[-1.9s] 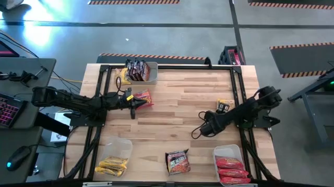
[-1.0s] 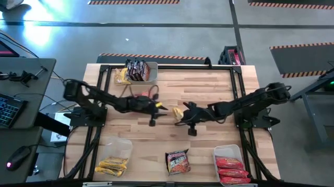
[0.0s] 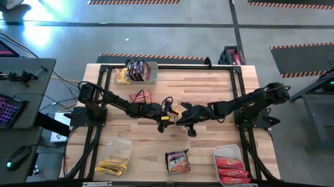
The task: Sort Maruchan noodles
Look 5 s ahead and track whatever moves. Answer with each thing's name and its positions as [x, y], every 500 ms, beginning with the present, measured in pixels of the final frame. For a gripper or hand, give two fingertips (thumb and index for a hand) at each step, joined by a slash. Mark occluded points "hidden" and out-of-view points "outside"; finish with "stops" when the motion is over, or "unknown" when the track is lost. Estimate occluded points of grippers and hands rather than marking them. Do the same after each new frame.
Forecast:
yellow noodle packet: [176, 116] [175, 121] [174, 119] [158, 121] [137, 134] [128, 143] [118, 151] [115, 154] [113, 155] stops
robot's left gripper: [179, 114]/[177, 122] [180, 118]/[177, 125] [176, 119]/[175, 122] [157, 118]/[155, 121] [130, 135]/[129, 139] [117, 151]/[117, 154] [116, 150]/[115, 155] [117, 150]/[116, 157] [120, 159]/[120, 163] [128, 157]/[128, 157] [146, 148]/[146, 148]
robot's right gripper: [177, 123]/[177, 123] [175, 123]/[175, 123] [175, 116]/[175, 113] [182, 104]/[182, 102] [182, 102]/[182, 102] [181, 103]/[181, 103] [181, 103]/[181, 103] [181, 103]/[181, 103] [181, 105]/[181, 105] [180, 107]/[180, 107] [178, 131]/[178, 131]

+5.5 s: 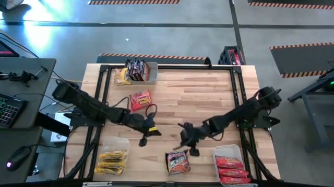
black fire noodle packet: [177, 162] [177, 162] [173, 158] [171, 149] [170, 141] [169, 141] [169, 141] [169, 141] [169, 142] [169, 142] [169, 139]
robot's left gripper: [161, 135]/[161, 135] [171, 136]/[171, 136] [171, 132]/[171, 133] [168, 131]/[168, 135] [165, 129]/[166, 134] [164, 129]/[165, 135] [163, 132]/[164, 137] [164, 134]/[164, 140] [163, 136]/[163, 138] [163, 137]/[163, 137] [164, 133]/[164, 133]
robot's right gripper: [181, 145]/[181, 145] [184, 159]/[184, 159] [181, 154]/[181, 154] [176, 137]/[176, 137] [178, 150]/[178, 150] [178, 150]/[178, 150] [175, 148]/[175, 148] [173, 146]/[173, 146] [173, 146]/[173, 146] [181, 143]/[181, 143] [182, 137]/[183, 135]

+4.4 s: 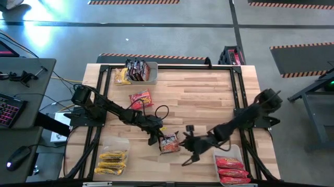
black fire noodle packet: [169, 143] [169, 139] [168, 139] [168, 141] [168, 143] [167, 145] [164, 143] [161, 141] [160, 142] [159, 142] [158, 125]
robot's left gripper: [163, 137]/[163, 137] [164, 134]/[164, 134] [163, 136]/[163, 136] [163, 137]/[163, 137] [163, 137]/[163, 137] [161, 134]/[161, 137] [159, 132]/[159, 139] [157, 137]/[157, 145] [154, 139]/[153, 147] [153, 142]/[153, 145] [153, 125]/[153, 128]
robot's right gripper: [179, 145]/[179, 145] [183, 137]/[183, 136] [180, 137]/[180, 129] [174, 140]/[173, 134] [170, 149]/[168, 143] [170, 149]/[169, 146] [166, 148]/[165, 144] [159, 145]/[158, 141] [157, 145]/[156, 141] [158, 146]/[157, 141] [174, 132]/[174, 127]

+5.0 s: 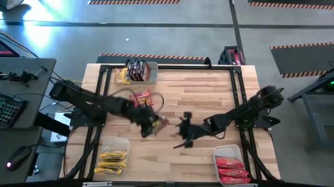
black fire noodle packet: [158, 125] [152, 85] [151, 78] [150, 71] [150, 70] [150, 70] [150, 70] hidden [151, 70] stops
robot's left gripper: [153, 125]/[153, 128] [149, 85]/[151, 86] [145, 66]/[147, 66] [146, 69]/[149, 70] [146, 69]/[149, 70] [147, 68]/[151, 70] [146, 64]/[150, 67] [148, 67]/[151, 70] [146, 94]/[147, 96] [143, 100]/[145, 103] [137, 104]/[140, 110]
robot's right gripper: [174, 132]/[174, 127] [184, 113]/[184, 112] [184, 112]/[184, 112] [184, 112]/[184, 112] [184, 112]/[184, 112] [184, 112]/[184, 112] [184, 112]/[184, 112] [185, 109]/[185, 109] [186, 110]/[186, 110] [180, 108]/[180, 108] [180, 114]/[181, 109]

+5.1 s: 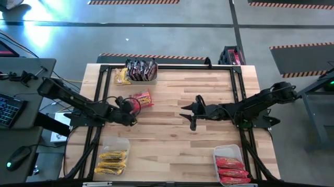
red noodle packet: [141, 100] [141, 100] [144, 101] [155, 110] [161, 114] [162, 116] [163, 118] [164, 121] [178, 129] [202, 142] [225, 155]
robot's left gripper: [134, 104]/[138, 110] [130, 106]/[134, 111] [133, 106]/[135, 109] [145, 116]/[145, 116] [154, 121]/[154, 121] [154, 124]/[154, 124] [154, 124]/[154, 124] [154, 120]/[154, 122] [152, 120]/[152, 125] [151, 120]/[152, 125] [150, 122]/[151, 127]
robot's right gripper: [180, 114]/[181, 108] [180, 114]/[181, 108] [179, 114]/[181, 109] [180, 123]/[182, 114] [167, 130]/[169, 119] [161, 123]/[161, 112] [161, 121]/[161, 113] [163, 120]/[162, 116] [183, 134]/[183, 130] [224, 154]/[225, 150] [233, 156]/[234, 152]

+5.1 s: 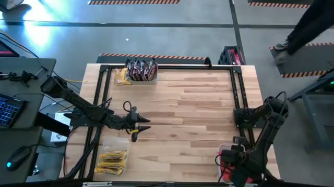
human hand: outside outside [243, 63]/[237, 64] [240, 62]/[234, 64] [234, 62]/[229, 63] stops
robot's left gripper: [150, 122]/[151, 127] [150, 122]/[151, 127] [150, 122]/[151, 127] [150, 122]/[151, 127] [150, 122]/[151, 127] [150, 122]/[151, 127] [150, 123]/[151, 128] [150, 119]/[151, 124] [130, 98]/[131, 100] [125, 87]/[126, 89] [122, 82]/[124, 87]
robot's right gripper: [233, 157]/[233, 152] [230, 160]/[230, 155] [229, 159]/[229, 154] [227, 158]/[228, 154] [227, 157]/[228, 152] [232, 159]/[234, 152] [227, 154]/[228, 150] [201, 140]/[201, 140] [190, 127]/[190, 127] [189, 124]/[189, 124] [189, 124]/[189, 124]

